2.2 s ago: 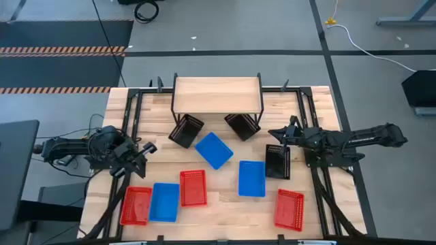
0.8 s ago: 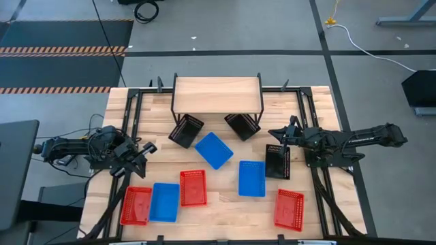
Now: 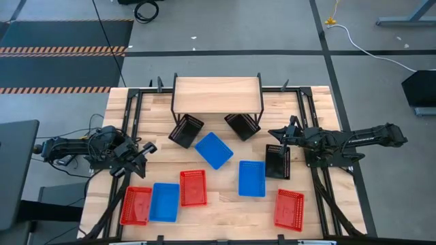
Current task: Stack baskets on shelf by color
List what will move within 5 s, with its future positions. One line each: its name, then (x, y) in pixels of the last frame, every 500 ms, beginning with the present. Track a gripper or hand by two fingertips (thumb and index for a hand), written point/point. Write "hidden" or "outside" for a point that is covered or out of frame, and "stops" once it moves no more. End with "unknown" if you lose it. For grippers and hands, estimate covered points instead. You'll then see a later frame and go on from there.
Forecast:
black plastic basket: (277, 162) (277, 162) (277, 162) (277, 162) (277, 162) (277, 162) (277, 162) (277, 162) (277, 162) (276, 161) (259, 139)
robot's left gripper: (144, 177)/(143, 178) (144, 177)/(143, 178) (144, 177)/(143, 177) (165, 144)/(164, 145) (168, 124)/(170, 130) (176, 127)/(178, 135) (178, 121)/(181, 129) (179, 125)/(181, 133) (179, 127)/(181, 135) stops
robot's right gripper: (268, 131)/(268, 130) (268, 131)/(268, 130) (268, 130)/(268, 130) (266, 133)/(267, 132) (266, 132)/(267, 131) (269, 129)/(269, 126) (279, 144)/(282, 138) (278, 145)/(280, 139) (276, 150)/(278, 143) (278, 148)/(279, 146) (267, 133)/(267, 132)

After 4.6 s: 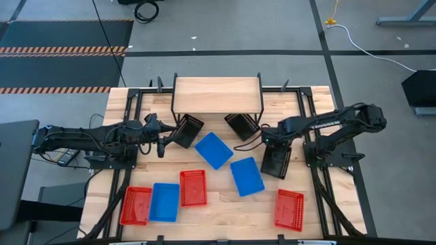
black plastic basket: (276, 161) (253, 131) (241, 105) (245, 90) (246, 85) (245, 85) (246, 87) (249, 88) stops
operator's hand: outside outside outside (264, 230)/(288, 220) (265, 222)/(288, 210) (257, 232)/(283, 223) (250, 238)/(285, 235) outside outside outside outside
robot's right gripper: (278, 147)/(278, 147) (260, 125)/(260, 124) (240, 84)/(240, 84) (245, 75)/(245, 74) (249, 72)/(249, 66) (237, 85)/(237, 77) (248, 96)/(249, 88) (256, 97)/(256, 89) (255, 96)/(256, 88) (249, 123)/(248, 114) (253, 169)/(251, 160)

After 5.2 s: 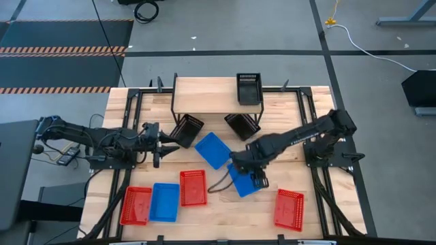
blue plastic basket: (245, 177) (245, 177) (246, 179) (245, 181) (240, 179) (232, 164) (222, 139) (213, 103) (218, 87) (222, 87) (222, 87)
robot's left gripper: (179, 140)/(180, 147) (179, 140)/(180, 147) (185, 143)/(186, 150) (186, 144)/(187, 151) (186, 144)/(187, 151) stops
robot's right gripper: (254, 179)/(252, 170) (250, 192)/(248, 182) (254, 193)/(252, 184) (254, 195)/(252, 186) (254, 189)/(252, 181) (251, 187)/(251, 186) (237, 174)/(237, 173) (219, 119)/(219, 119) (222, 101)/(222, 100) stops

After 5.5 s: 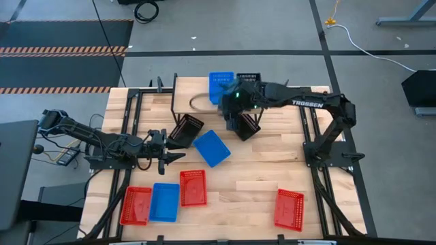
red plastic basket: (193, 188) (193, 188) (193, 188) (193, 187) (193, 186) (190, 179) (187, 154) (189, 116) (192, 93) stops
robot's left gripper: (186, 147)/(186, 154) (186, 147)/(186, 154) (186, 146)/(186, 153) (186, 145)/(186, 153) (180, 150)/(179, 159) (177, 154)/(175, 164) (174, 161)/(171, 170) (173, 162)/(171, 172) (173, 160)/(171, 170) (174, 146)/(173, 156) (173, 146)/(173, 156)
robot's right gripper: (218, 118)/(218, 112) (214, 178)/(212, 171) (198, 205)/(195, 197) (200, 209)/(197, 200) (203, 202)/(203, 200) (202, 199)/(202, 199) (197, 169)/(197, 169) (197, 129)/(197, 129) (198, 106)/(198, 105) (197, 106)/(197, 105) (196, 106)/(196, 102)

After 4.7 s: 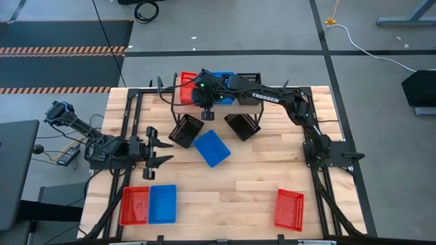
blue plastic basket: (162, 204) (162, 204) (162, 204) (162, 204) (162, 204) (162, 204) (162, 204) (162, 204) (163, 203) (172, 175) (188, 129)
robot's left gripper: (174, 146)/(173, 156) (173, 146)/(173, 156) (173, 146)/(173, 156) (173, 150)/(172, 160) (175, 152)/(175, 162) (190, 164)/(190, 174) (176, 189)/(176, 198) (168, 216)/(169, 226) (166, 217)/(167, 230) (175, 205)/(175, 206) (194, 154)/(194, 154)
robot's right gripper: (196, 104)/(196, 103) (195, 109)/(195, 103) (203, 112)/(202, 106) (220, 141)/(219, 135) (226, 164)/(224, 158) (247, 174)/(246, 167) (259, 178)/(259, 172) (260, 179)/(260, 173) stops

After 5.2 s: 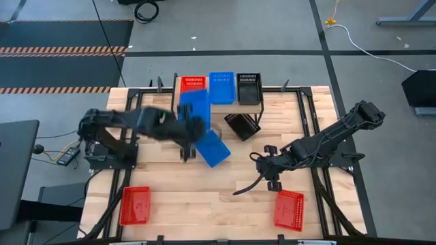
blue plastic basket: (194, 111) (202, 99) (210, 87) (217, 75) (218, 81) (219, 84) stops
robot's left gripper: (201, 128)/(201, 128) (221, 96)/(221, 96) (224, 88)/(224, 88) (222, 90)/(222, 91) (223, 87)/(224, 91) (223, 89)/(223, 96) (222, 123)/(222, 129) (204, 136)/(204, 139) (192, 152)/(192, 155) (189, 162)/(189, 165) (189, 160)/(189, 162)
robot's right gripper: (261, 177)/(261, 171) (255, 172)/(255, 165) (255, 172)/(255, 165) (255, 171)/(254, 165) (255, 172)/(255, 165) (255, 172)/(255, 165) (253, 163)/(253, 156) (247, 149)/(247, 143) (249, 139)/(249, 129) (252, 144)/(250, 135) (245, 152)/(245, 151)

